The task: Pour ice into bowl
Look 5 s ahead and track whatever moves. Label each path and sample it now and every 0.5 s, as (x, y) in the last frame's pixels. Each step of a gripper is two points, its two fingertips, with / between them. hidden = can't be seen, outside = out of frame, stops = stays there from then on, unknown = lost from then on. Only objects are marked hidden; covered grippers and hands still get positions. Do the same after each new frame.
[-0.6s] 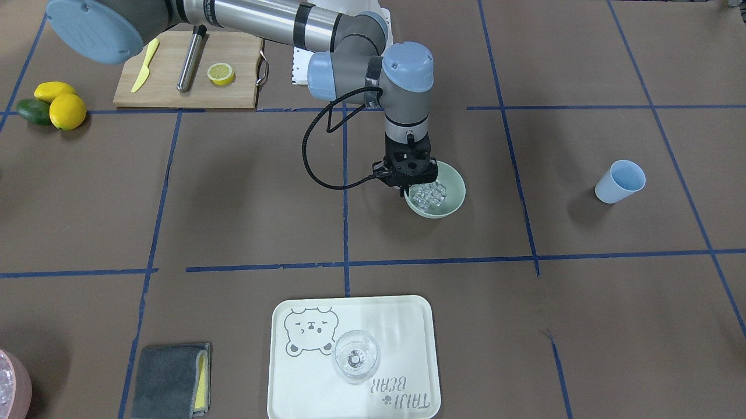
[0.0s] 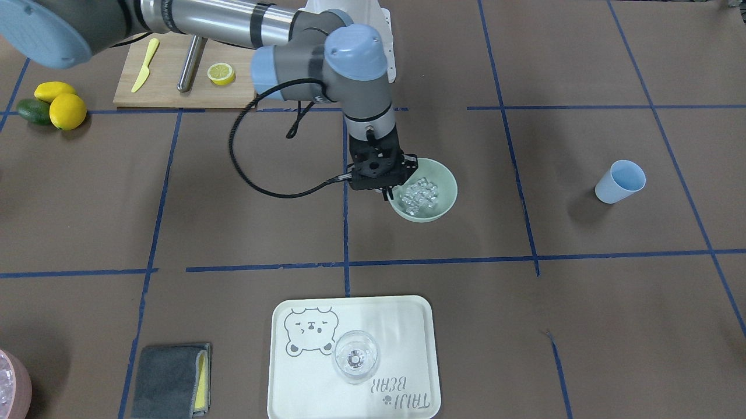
green bowl with ice: (422, 190) (274, 193) (126, 197) (64, 192) (66, 195) (82, 200) (88, 200) stops
robot's right gripper: (393, 198)/(390, 198) (268, 216)/(266, 216) (86, 219)/(84, 220) (32, 201)/(29, 202) (35, 212)/(33, 212) (70, 213)/(68, 214) (74, 211)/(47, 221) outside outside outside outside

